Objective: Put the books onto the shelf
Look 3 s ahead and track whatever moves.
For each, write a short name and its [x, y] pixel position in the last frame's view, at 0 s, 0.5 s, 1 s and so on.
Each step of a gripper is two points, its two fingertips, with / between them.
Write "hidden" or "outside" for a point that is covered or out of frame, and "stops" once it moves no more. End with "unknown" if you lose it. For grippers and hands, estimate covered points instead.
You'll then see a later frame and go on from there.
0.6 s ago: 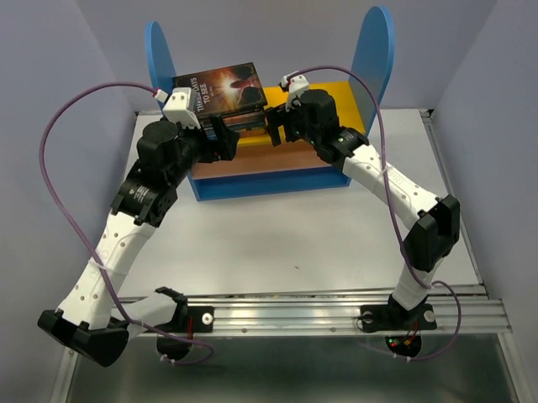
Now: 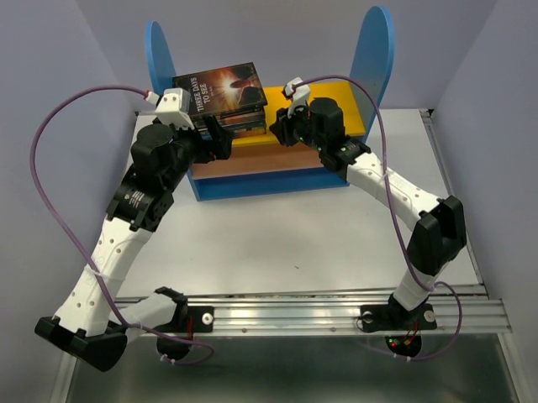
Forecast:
robot's left gripper: [201, 132]/[232, 132] [198, 132]/[230, 131] [197, 134]/[228, 131] [196, 136]/[227, 132] [144, 173]/[171, 151] [143, 204]/[167, 180] [143, 203]/[167, 179]
robot's right gripper: [268, 128]/[274, 124] [263, 133]/[267, 130] [260, 136]/[263, 133] [274, 126]/[283, 122] [323, 133]/[356, 134] [357, 185]/[388, 195] [357, 183]/[388, 194]

